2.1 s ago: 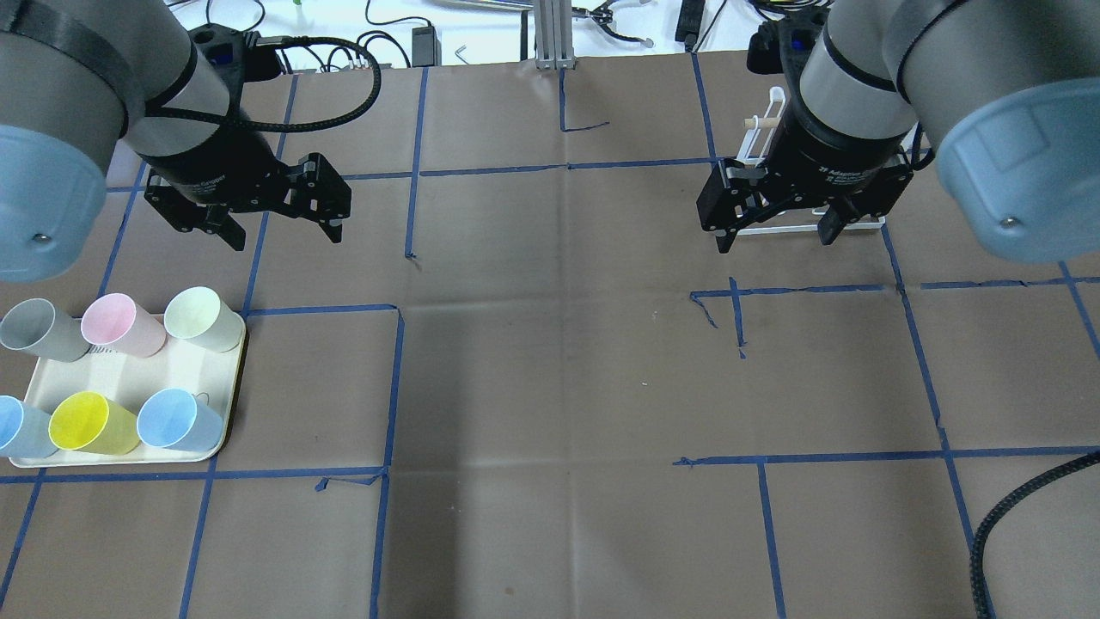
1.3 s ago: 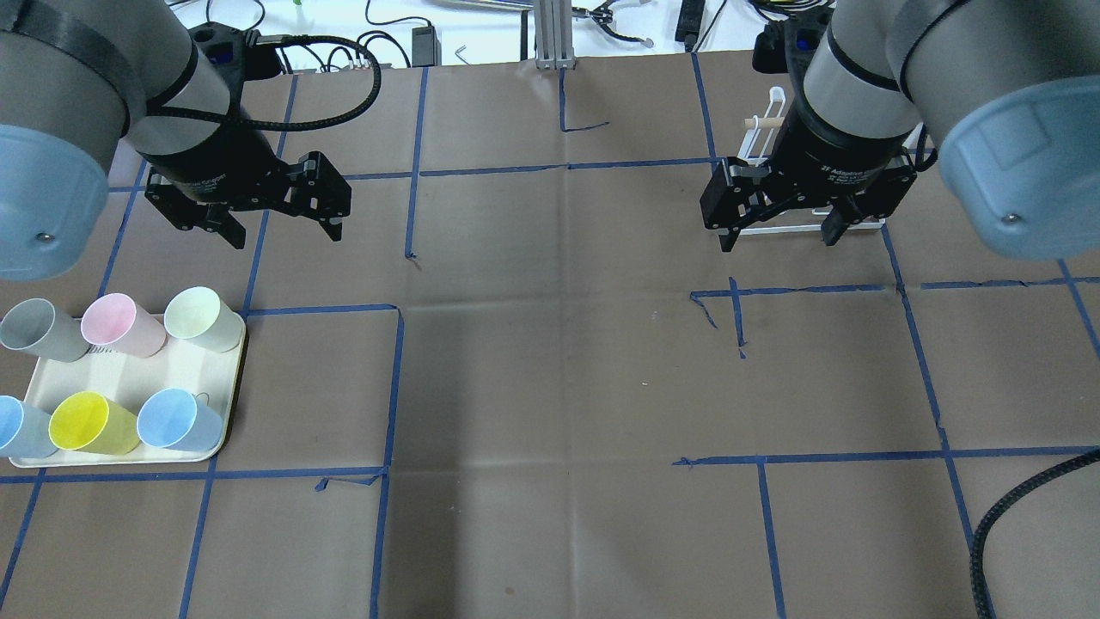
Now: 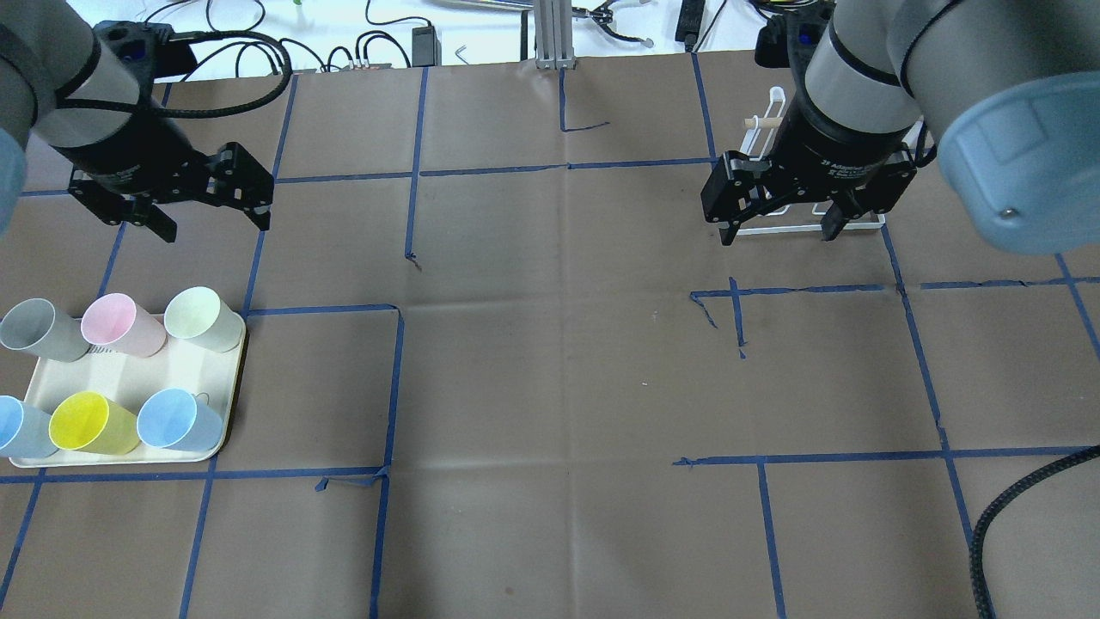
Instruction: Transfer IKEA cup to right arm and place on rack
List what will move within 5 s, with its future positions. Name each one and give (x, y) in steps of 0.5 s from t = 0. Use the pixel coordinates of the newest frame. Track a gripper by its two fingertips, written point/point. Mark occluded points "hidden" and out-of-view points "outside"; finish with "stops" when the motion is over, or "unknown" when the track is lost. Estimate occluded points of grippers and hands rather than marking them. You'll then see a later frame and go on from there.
pale whitish-green cup: (204, 320) (204, 320) (204, 320) (204, 320) (204, 320) (204, 320) (204, 322) (202, 323) (175, 309) (132, 260) (135, 198)
robot's left gripper: (175, 235)/(260, 224) (70, 255)/(153, 242) (89, 261)/(165, 248) (148, 282)/(216, 273) (176, 298)/(240, 293) (189, 322)/(251, 317) (192, 329)/(250, 325) (212, 325)/(228, 324) (200, 304)/(201, 304) (141, 244)/(143, 244) (154, 181)/(156, 181)
robot's right gripper: (727, 238)/(819, 234) (727, 239)/(819, 236) (725, 241)/(816, 238) (724, 241)/(815, 237) (726, 235)/(817, 232) (728, 235)/(819, 232) (732, 234)/(823, 231) (732, 236)/(822, 234) (698, 213)/(785, 220) (652, 115)/(723, 160) (621, 24)/(665, 104)

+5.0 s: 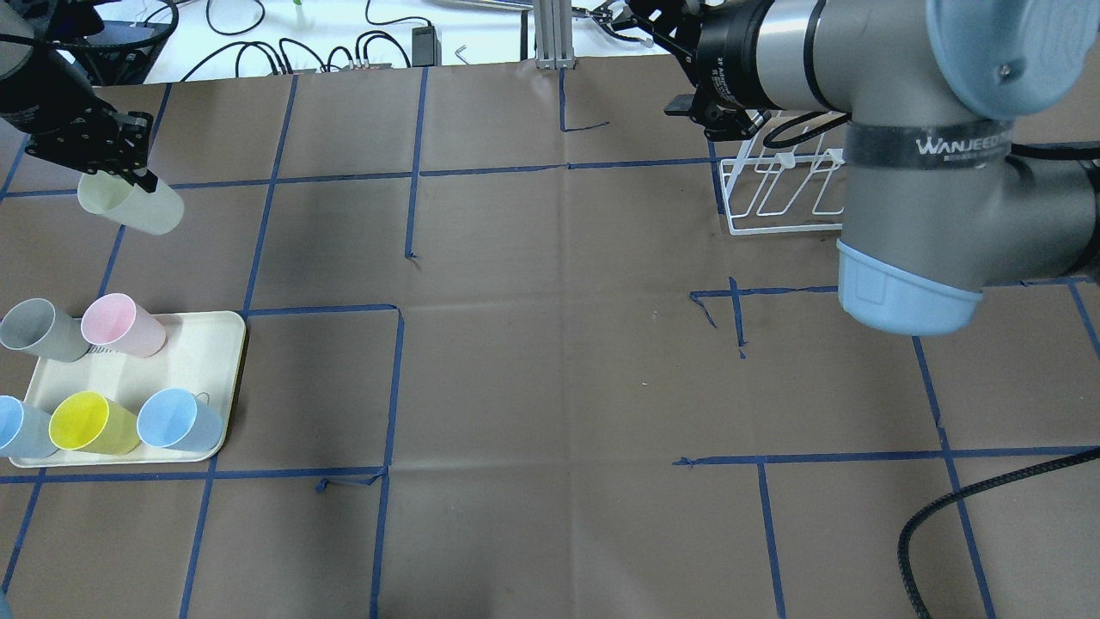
pale whitish-green cup: (131, 201) (268, 114) (381, 71) (470, 90) (511, 119) (527, 132) stops
robot's left gripper: (151, 183)/(153, 183) (285, 101)/(287, 100) (387, 65)/(389, 65) (479, 102)/(481, 103) (511, 141)/(512, 143) (528, 161)/(529, 163) stops
robot's right gripper: (621, 25)/(666, 104) (622, 44)/(639, 132) (622, 83)/(626, 169) (631, 81)/(633, 166) (631, 90)/(634, 173) (643, 100)/(643, 184) (645, 103)/(642, 187) (612, 130)/(615, 213) (600, 119)/(604, 204) (586, 113)/(592, 198) (571, 96)/(578, 182)

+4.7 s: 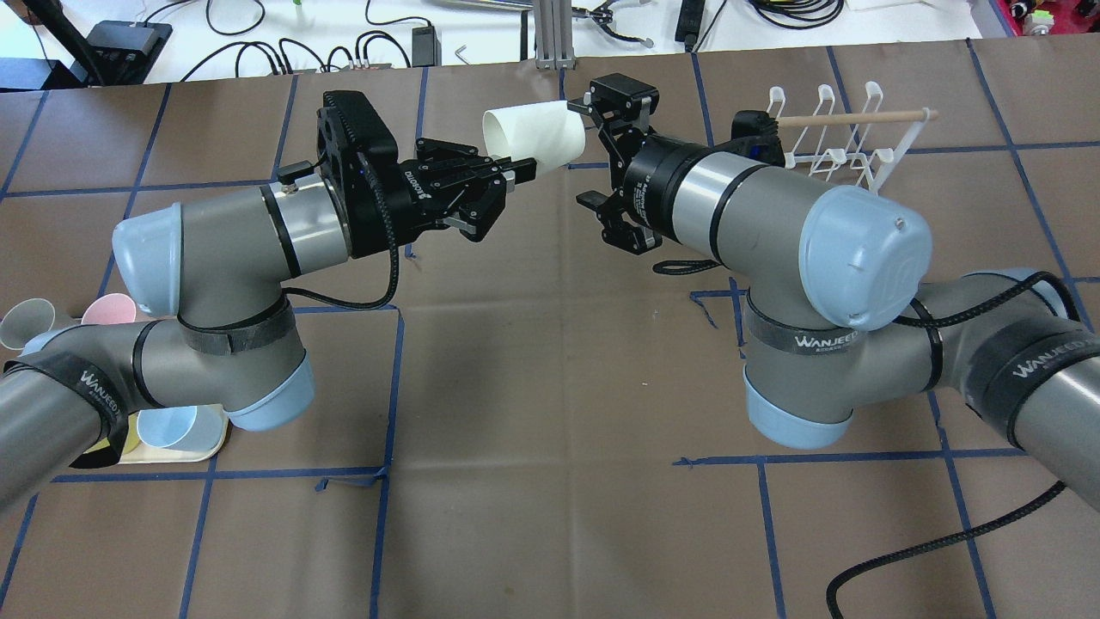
pale whitish-green cup: (534, 136) (534, 136) (534, 136) (534, 137) (533, 138) (533, 139) (563, 111) (614, 64) (686, 30) (752, 8) (787, 11)
robot's left gripper: (534, 164)/(535, 166) (534, 165)/(535, 166) (534, 165)/(535, 166) (534, 165)/(535, 166) (534, 165)/(536, 166) (528, 157)/(539, 171) (498, 138)/(542, 189) (419, 108)/(466, 151) (337, 81)/(394, 107) (321, 68)/(387, 84) (304, 63)/(379, 70)
robot's right gripper: (577, 107)/(584, 192) (566, 92)/(574, 177) (550, 90)/(559, 174) (547, 92)/(556, 170) (543, 101)/(550, 161) (542, 101)/(550, 161) (547, 90)/(554, 150) (618, 29)/(624, 90) outside/(718, 25) outside outside

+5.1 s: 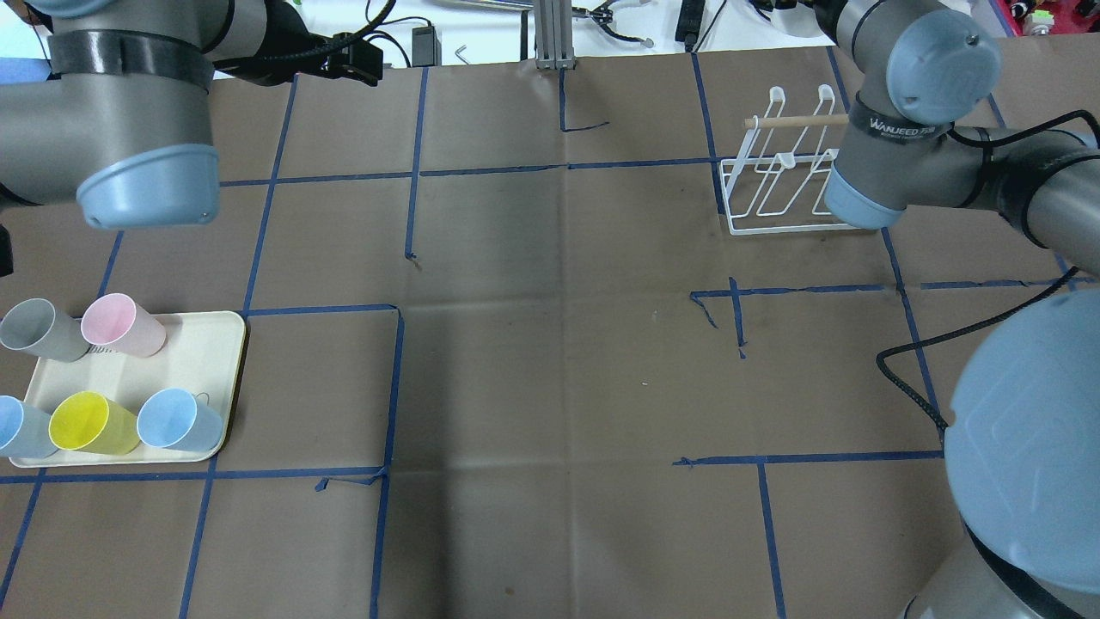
pale whitish-green cup: (792, 14) (790, 44) (785, 71) (781, 89) (775, 109) (772, 122) (772, 122) (772, 122) hidden hidden hidden
light blue cup: (179, 421) (179, 421) (179, 421) (179, 421) (179, 421) (179, 421) (179, 421) (179, 421) (179, 421) (179, 421) (151, 399)
robot's left gripper: (295, 73)/(371, 77) (261, 160)/(345, 155) (245, 204)/(332, 197) (179, 234)/(267, 224) (88, 299)/(173, 288) (69, 345)/(149, 337) (114, 375)/(186, 368) (152, 397)/(220, 391) (168, 405)/(233, 400) (171, 414)/(228, 411) (194, 420)/(202, 419)
robot's right gripper: outside (781, 6)/(829, 6) (773, 35)/(821, 36) (767, 56)/(813, 57) (759, 63)/(817, 68) (757, 45)/(822, 51) (740, 3)/(809, 13) outside/(783, 17) (646, 26)/(690, 80) (637, 30)/(674, 90) (630, 31)/(656, 99)

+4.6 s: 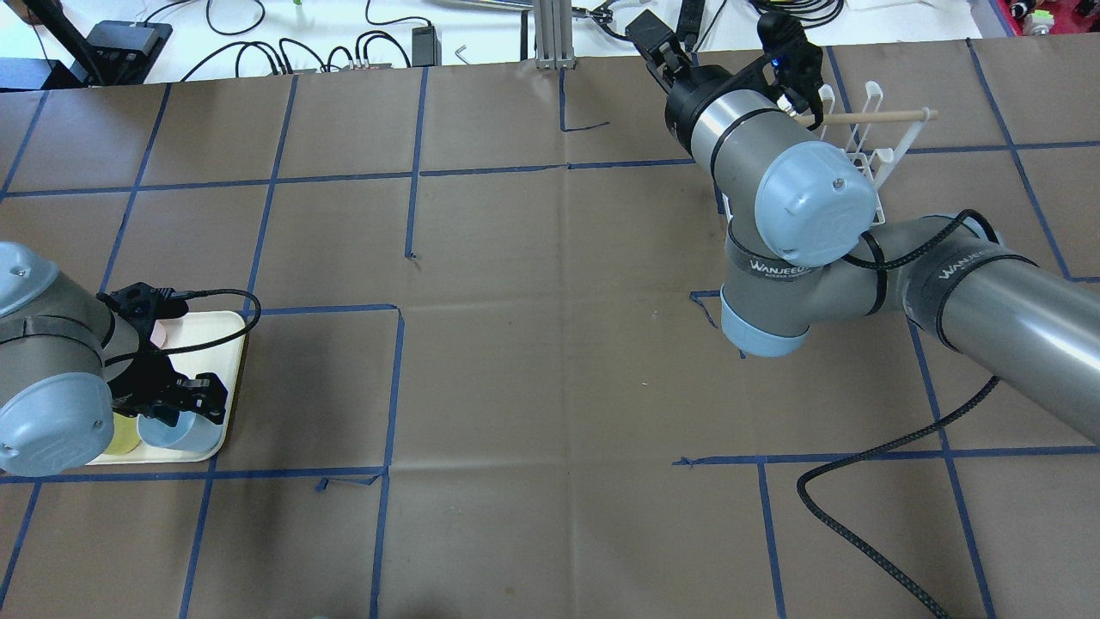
light blue cup: (179, 421) (147, 396) (115, 370) (75, 309) (122, 229) (232, 128) (324, 82) (404, 77) (475, 79) (504, 88) (517, 93)
robot's left gripper: (173, 416)/(225, 413) (194, 418)/(198, 418) (154, 377)/(155, 376) (79, 296)/(81, 296) (132, 224)/(134, 224) (246, 123)/(248, 123) (338, 44)/(339, 44) (407, 63)/(408, 64) (477, 98)/(478, 99) (509, 111)/(510, 113) (518, 115)/(519, 116)
robot's right gripper: (637, 30)/(673, 91) (629, 31)/(655, 100) (627, 33)/(642, 107) (626, 33)/(635, 109) (626, 33)/(629, 111) (626, 33)/(630, 111) (620, 35)/(637, 108) (622, 34)/(633, 109) (599, 36)/(601, 116) (567, 50)/(568, 130) (550, 52)/(553, 132)

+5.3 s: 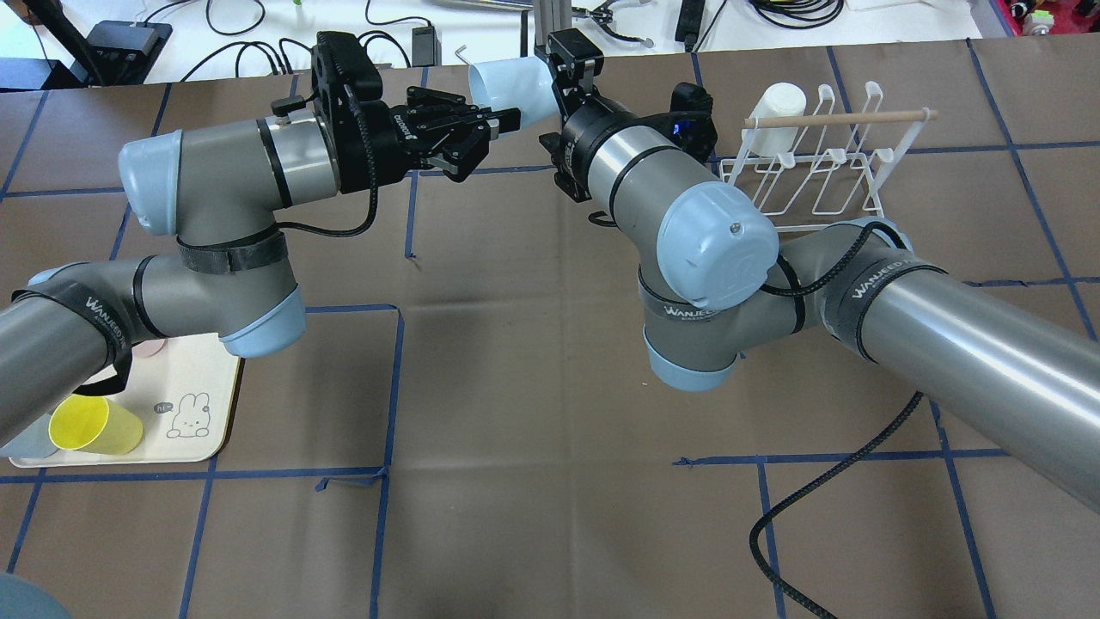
light blue cup: (517, 93) (517, 93) (516, 93) (515, 93) (508, 95) (505, 96) (507, 95) (528, 81) (573, 59) (601, 47) (607, 46)
robot's left gripper: (518, 115)/(519, 116) (518, 115)/(519, 116) (518, 114)/(519, 116) (518, 114)/(519, 115) (515, 106)/(518, 110) (489, 88)/(522, 125) (437, 73)/(477, 114) (353, 55)/(396, 87) (295, 45)/(351, 65) (296, 86)/(362, 105) (262, 110)/(338, 120)
robot's right gripper: (545, 52)/(548, 133) (538, 44)/(541, 124) (535, 44)/(539, 121) (533, 53)/(536, 113) (520, 59)/(524, 116) (521, 59)/(524, 116) (519, 56)/(523, 114) (529, 49)/(532, 107) (605, 9)/(605, 68) (617, 6)/(620, 64) (624, 3)/(630, 60)

